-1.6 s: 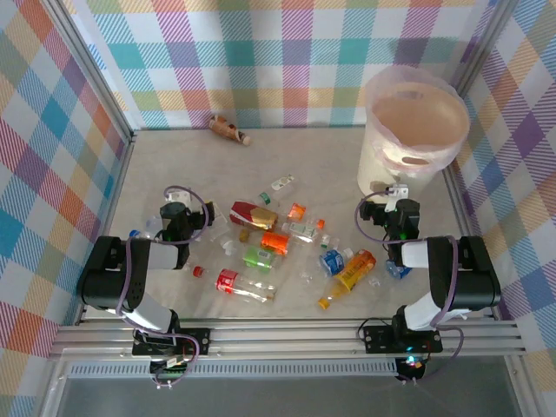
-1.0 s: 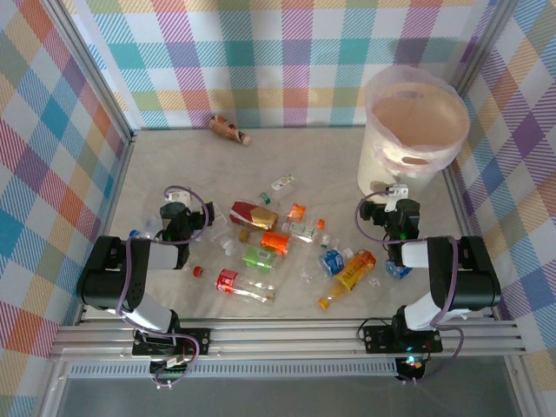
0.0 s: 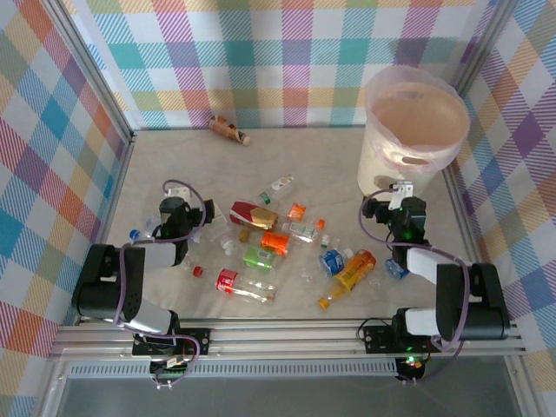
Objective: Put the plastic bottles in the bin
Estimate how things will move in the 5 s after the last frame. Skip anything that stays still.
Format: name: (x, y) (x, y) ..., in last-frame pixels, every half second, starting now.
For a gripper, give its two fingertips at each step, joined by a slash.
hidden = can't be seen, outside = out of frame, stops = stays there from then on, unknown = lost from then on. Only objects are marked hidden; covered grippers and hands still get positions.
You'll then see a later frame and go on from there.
white bin with pink liner: (411, 136) (411, 136) (411, 136) (411, 136) (411, 136) (411, 136) (412, 137) (410, 142) (383, 151) (364, 155) (362, 155)
robot's left gripper: (176, 203)/(205, 201) (165, 193)/(196, 187) (155, 191)/(184, 179) (156, 186)/(183, 172) (164, 185)/(190, 171) (169, 184)/(194, 170) (170, 180)/(195, 166) (170, 173)/(195, 159) (172, 163)/(196, 146) (174, 158)/(197, 140) (182, 146)/(203, 127)
robot's right gripper: (370, 195)/(400, 196) (377, 194)/(409, 196) (363, 166)/(399, 165) (366, 129)/(405, 126) (367, 123)/(404, 117) (363, 136)/(392, 130) (367, 137)/(382, 134) (368, 135)/(370, 134) (338, 145)/(339, 144) (323, 154)/(325, 153) (312, 160)/(332, 153)

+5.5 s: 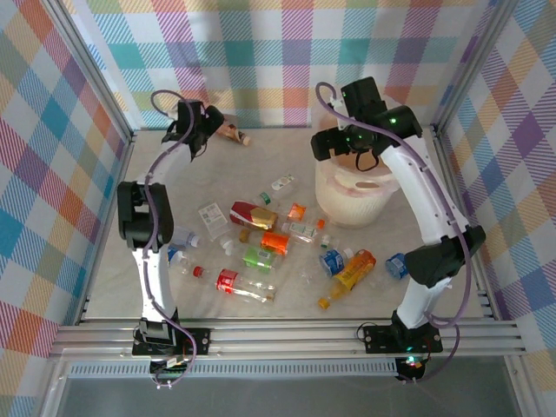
brown coffee bottle: (228, 130) (228, 130) (228, 130) (228, 130) (226, 129) (225, 128) (226, 128) (229, 130) (230, 132) (234, 129) (232, 96)
robot's left gripper: (196, 136)/(215, 116) (217, 141)/(236, 124) (220, 147)/(238, 130) (217, 143)/(234, 127) (214, 144)/(228, 132) (213, 143)/(230, 130) (201, 128)/(216, 108) (205, 132)/(216, 112) (210, 131)/(217, 122) (217, 135)/(224, 126) (207, 93)/(217, 84)
robot's right gripper: (320, 148)/(353, 138) (342, 145)/(379, 139) (352, 143)/(392, 140) (354, 145)/(393, 143) (358, 144)/(398, 142) (356, 147)/(396, 146) (353, 153)/(391, 152) (351, 164)/(388, 162) (350, 162)/(387, 161) (351, 159)/(389, 158) (350, 156)/(387, 156)

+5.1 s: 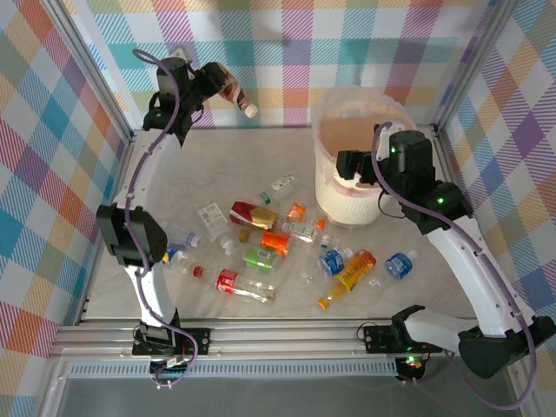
brown coffee bottle: (232, 89) (265, 104) (289, 114) (299, 115) (328, 109) (358, 110) (352, 131) (351, 154) (353, 169) stops
robot's left gripper: (208, 78)/(219, 70) (249, 88)/(260, 83) (272, 90)/(283, 89) (273, 90)/(290, 89) (204, 94)/(236, 86) (164, 140)/(197, 127) (147, 165)/(180, 147) (146, 188)/(178, 169) (148, 220)/(178, 198) (150, 263)/(170, 235) (161, 272)/(175, 245)
robot's right gripper: (343, 154)/(379, 153) (304, 141)/(326, 135) (283, 139)/(299, 133) (282, 136)/(289, 134) (314, 124)/(326, 122) (352, 134)/(365, 133) (351, 154)/(363, 152) (349, 162)/(365, 160) (345, 162)/(372, 158) (348, 140)/(382, 137) (350, 137)/(384, 136)

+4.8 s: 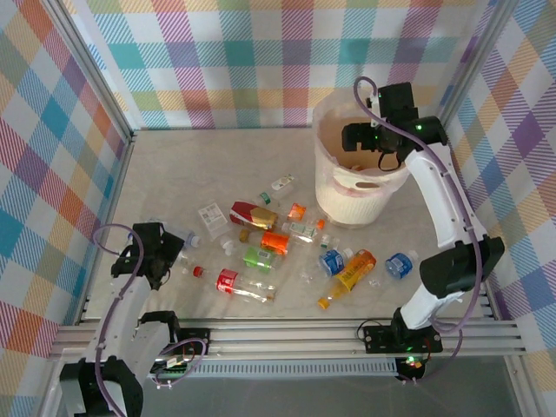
Pepsi bottle with blue cap: (163, 254) (155, 256) (146, 257) (148, 252) (191, 220) (235, 188) (271, 162) (277, 166) (283, 169) (320, 108) (347, 111)
robot's left gripper: (158, 274)/(173, 245) (162, 275)/(174, 250) (162, 280)/(169, 261) (148, 267)/(153, 251) (142, 218)/(150, 206) (217, 173)/(228, 171) (272, 180)/(282, 186) (279, 186)/(287, 193) (261, 178)/(286, 193) (207, 174)/(242, 181) (166, 186)/(203, 178)
robot's right gripper: (350, 139)/(384, 137) (350, 136)/(384, 136) (347, 137)/(381, 136) (347, 134)/(381, 134) (338, 131)/(369, 130) (317, 123)/(336, 122) (293, 131)/(304, 129) (286, 128)/(291, 128) (291, 123)/(293, 122) (325, 66)/(334, 64) (356, 67)/(367, 65)

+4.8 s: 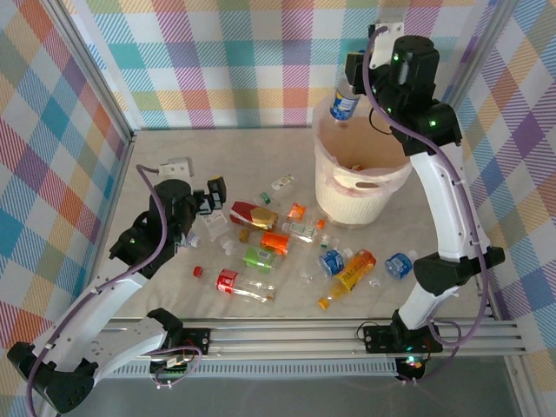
Pepsi bottle with blue cap: (347, 94) (347, 137) (349, 158) hidden hidden hidden hidden hidden hidden hidden hidden
clear bluish bottle with white cap: (171, 233) (171, 233) (171, 233) (171, 233) (171, 233) (171, 233) (172, 229) (177, 212) (181, 195) (215, 181) (261, 172)
robot's left gripper: (177, 182)/(214, 178) (152, 198)/(187, 183) (150, 207)/(181, 189) (156, 213)/(187, 196) (153, 233)/(178, 211) (159, 244)/(178, 219) (165, 246)/(179, 225) (168, 242)/(176, 230) (165, 211)/(174, 201) (220, 175)/(231, 173) (264, 169)/(274, 172)
robot's right gripper: (353, 56)/(364, 54) (344, 102)/(354, 101) (340, 134)/(349, 133) (338, 142)/(357, 142) (337, 132)/(371, 132) (345, 130)/(380, 133) (344, 133)/(378, 136) (343, 134)/(377, 137) (337, 134)/(370, 138) (314, 142)/(340, 144) (287, 146)/(304, 144)

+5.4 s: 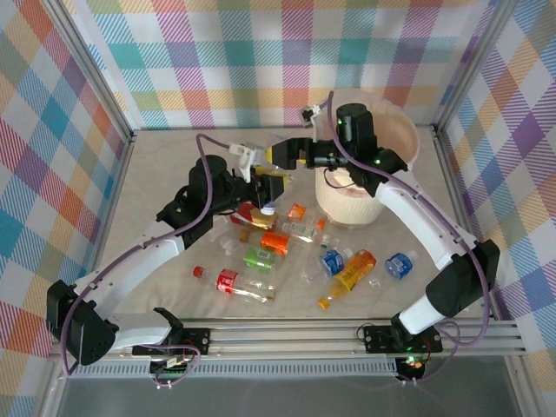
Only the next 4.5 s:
clear bluish bottle with white cap: (273, 174) (277, 174) (284, 172) (318, 130) (369, 120) (372, 140) (369, 153) (367, 161) stops
robot's left gripper: (277, 173)/(286, 178) (279, 172)/(291, 179) (267, 167)/(292, 181) (231, 174)/(261, 184) (225, 174)/(258, 181) (218, 172)/(251, 177) (213, 176)/(248, 179) (208, 180)/(243, 181) (197, 191)/(232, 189) (184, 243)/(211, 223)
robot's right gripper: (266, 154)/(283, 152) (263, 154)/(272, 153) (271, 152)/(281, 151) (303, 112)/(318, 108) (361, 95)/(380, 93) (366, 117)/(383, 115) (359, 135)/(374, 134) (357, 142)/(379, 143) (351, 135)/(385, 137) (354, 137)/(389, 139)

